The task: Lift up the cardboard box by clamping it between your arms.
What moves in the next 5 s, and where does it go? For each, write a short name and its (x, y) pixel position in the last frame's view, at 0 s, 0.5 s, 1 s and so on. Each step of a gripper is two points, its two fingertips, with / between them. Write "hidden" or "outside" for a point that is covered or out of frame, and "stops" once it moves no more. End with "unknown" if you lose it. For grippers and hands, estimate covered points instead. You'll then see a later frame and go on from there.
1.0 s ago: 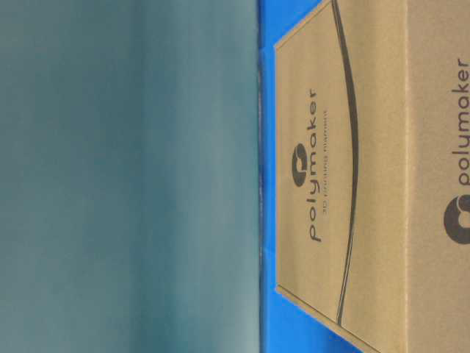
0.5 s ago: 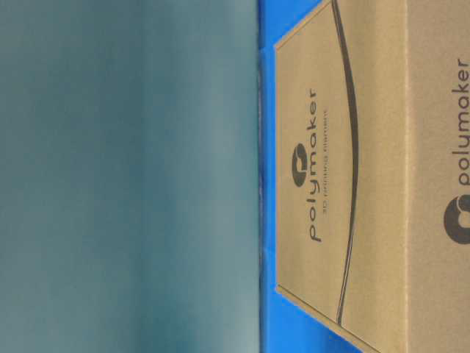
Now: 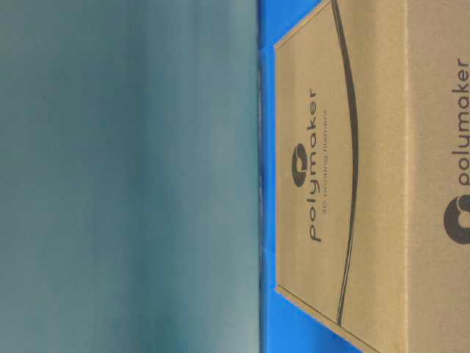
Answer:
brown Polymaker cardboard box: (377, 174) (377, 174) (377, 174) (377, 174) (360, 175) (338, 176) (296, 176) (180, 176) (85, 175) (46, 174) (67, 178)
left gripper: outside outside outside (352, 329)/(382, 351) (322, 328)/(350, 350) (284, 326)/(311, 350) (231, 327)/(254, 350) (128, 338)/(140, 352) outside outside outside
right gripper: outside outside outside outside outside outside (244, 18)/(264, 0) (151, 18)/(162, 0) outside outside outside

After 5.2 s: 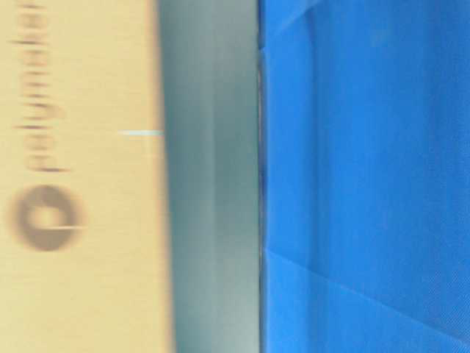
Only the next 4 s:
brown Polymaker cardboard box: (83, 180) (234, 177) (359, 175) (378, 173) stops
left gripper: outside outside (304, 317)/(331, 345) (338, 313)/(374, 341) (339, 325)/(371, 347) (339, 338)/(367, 352) outside outside outside
right gripper: outside outside (305, 9)/(331, 0) (346, 9)/(374, 0) outside outside outside outside outside

